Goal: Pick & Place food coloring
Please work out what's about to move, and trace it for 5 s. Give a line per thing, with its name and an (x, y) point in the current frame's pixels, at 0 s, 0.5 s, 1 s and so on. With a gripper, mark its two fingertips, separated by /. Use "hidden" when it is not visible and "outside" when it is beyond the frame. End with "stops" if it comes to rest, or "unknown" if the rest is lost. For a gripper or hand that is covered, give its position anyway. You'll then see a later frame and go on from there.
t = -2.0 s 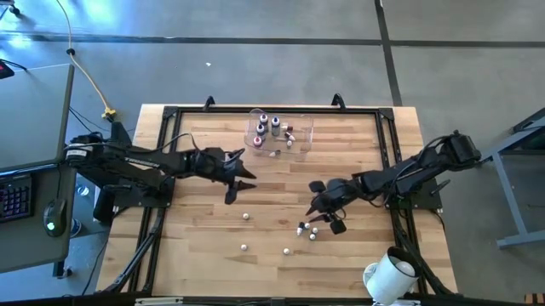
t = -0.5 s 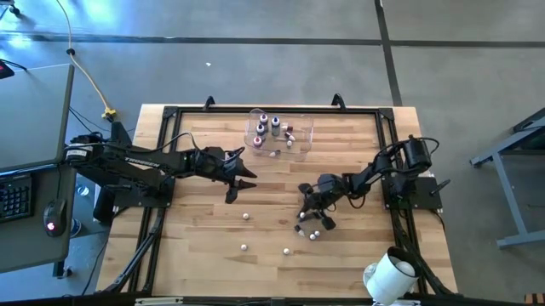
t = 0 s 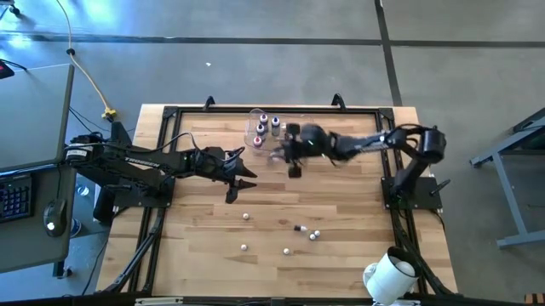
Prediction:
small white-capped dye bottle: (272, 155) (270, 164) (270, 164) (271, 163) (271, 162) (273, 161) (278, 160) (284, 160) (281, 154) (277, 149) (275, 144)
robot's left gripper: (257, 178)/(257, 186) (256, 179)/(256, 187) (254, 169)/(256, 175) (267, 166)/(270, 173) (268, 159)/(273, 165) (269, 162)/(273, 168) (269, 164)/(272, 167) (281, 161)/(283, 164) (277, 130)/(279, 133) (277, 135)/(280, 139) (276, 121)/(278, 127)
robot's right gripper: (272, 157)/(272, 153) (274, 144)/(273, 141) (275, 160)/(274, 152) (305, 135)/(307, 127) (310, 146)/(312, 139) (312, 143)/(314, 135) (311, 145)/(313, 137) (311, 144)/(313, 137) (311, 145)/(313, 137) (311, 145)/(313, 137) (308, 167)/(307, 159)

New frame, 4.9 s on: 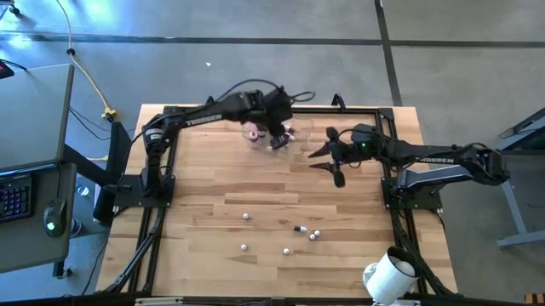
small white-capped dye bottle: (301, 229) (301, 229) (301, 229) (301, 229) (296, 219) (283, 176) (287, 140) (287, 137) hidden hidden hidden
robot's left gripper: (280, 124)/(282, 130) (248, 119)/(252, 126) (253, 177)/(255, 183) (257, 184)/(259, 190) (257, 184)/(259, 190) (257, 184)/(259, 190) (257, 184)/(259, 190) (257, 184)/(259, 190) (252, 201)/(252, 207) (243, 205)/(244, 211) (245, 213)/(245, 219)
robot's right gripper: (309, 164)/(309, 156) (303, 204)/(300, 196) (298, 228)/(296, 220) (297, 234)/(296, 227) (295, 227)/(294, 224) (278, 169)/(278, 166) (290, 133)/(291, 130) (288, 131)/(289, 126) (282, 135)/(283, 128) (280, 145)/(280, 138) (283, 148)/(284, 141)

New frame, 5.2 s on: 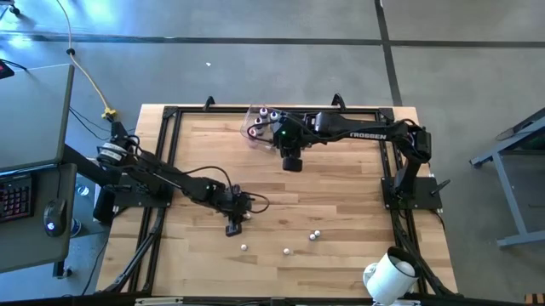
small white-capped dye bottle: (247, 217) (249, 216) (255, 209) (266, 183) (272, 141) (274, 136) (271, 136) (267, 135) stops
robot's left gripper: (246, 214)/(246, 220) (251, 214)/(251, 220) (254, 210)/(254, 214) (273, 174)/(274, 178) (271, 131)/(272, 135) (271, 130)/(273, 135) (279, 129)/(281, 136) (262, 135)/(265, 143) (241, 142)/(245, 152) (238, 163)/(241, 172) (240, 164)/(244, 173)
robot's right gripper: (283, 150)/(284, 143) (284, 152)/(284, 145) (289, 163)/(289, 156) (316, 151)/(317, 143) (333, 122)/(338, 115) (315, 154)/(317, 147) (308, 169)/(308, 162) (303, 212)/(299, 205) (313, 237)/(310, 230) stops

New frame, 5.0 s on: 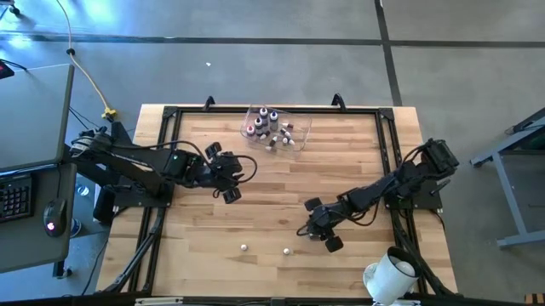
small white-capped dye bottle: (311, 235) (307, 229) (283, 171) (279, 149) (282, 135) (284, 131) stops
small white-capped dye bottle: hidden hidden (317, 228) (317, 228) (317, 228) (317, 228) (317, 228) (317, 228) (317, 228) (315, 227) (297, 177)
robot's right gripper: (310, 239)/(307, 233) (306, 234)/(304, 230) (278, 182)/(278, 178) (287, 126)/(288, 122) (288, 132)/(289, 128) (295, 126)/(296, 120) (311, 167)/(312, 159) (312, 229)/(310, 221) (314, 233)/(312, 226) (309, 234)/(308, 227) (293, 203)/(293, 199)

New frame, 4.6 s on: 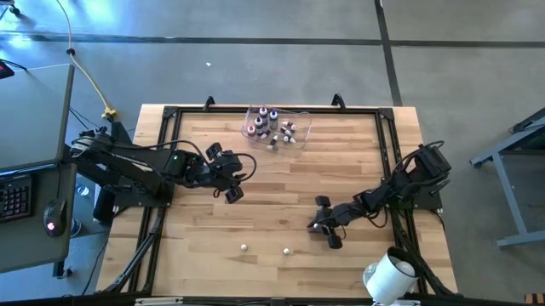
small white-capped dye bottle: (315, 226) (293, 164) (281, 149) (278, 159) (278, 159) hidden (276, 154) (289, 136) (292, 132) stops
robot's left gripper: (242, 164)/(246, 173) (242, 163)/(246, 172) (242, 163)/(246, 172) (243, 167)/(247, 176) (244, 169)/(248, 178) (244, 169)/(248, 178) (244, 169)/(248, 178) (244, 170)/(248, 178) (244, 171)/(248, 180) (247, 202)/(249, 211) (246, 216)/(248, 226)
robot's right gripper: (309, 232)/(308, 228) (292, 175)/(294, 171) (276, 122)/(277, 122) (274, 157)/(273, 151) (278, 163)/(278, 156) (278, 161)/(279, 155) (277, 161)/(277, 158) (290, 122)/(291, 119) (299, 127)/(299, 124) (299, 128)/(299, 125) (292, 122)/(293, 118)

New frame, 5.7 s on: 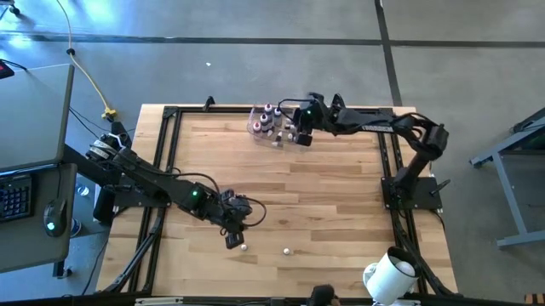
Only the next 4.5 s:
small white-capped dye bottle: (244, 247) hidden hidden hidden hidden hidden (282, 135) (284, 133) stops
robot's left gripper: (246, 219)/(248, 228) (246, 241)/(246, 250) (245, 245)/(246, 255) (245, 244)/(246, 253) (249, 238)/(250, 242) (275, 171)/(276, 175) (278, 123)/(280, 127) (281, 125)/(282, 130) (285, 127)/(288, 135) (275, 118)/(278, 127)
robot's right gripper: (294, 123)/(297, 115) (293, 139)/(295, 130) (294, 161)/(294, 152) (294, 166)/(293, 157) (296, 169)/(295, 159) (315, 167)/(315, 160) (328, 156)/(329, 150) (319, 167)/(319, 160) (313, 192)/(311, 185) (290, 224)/(286, 215)

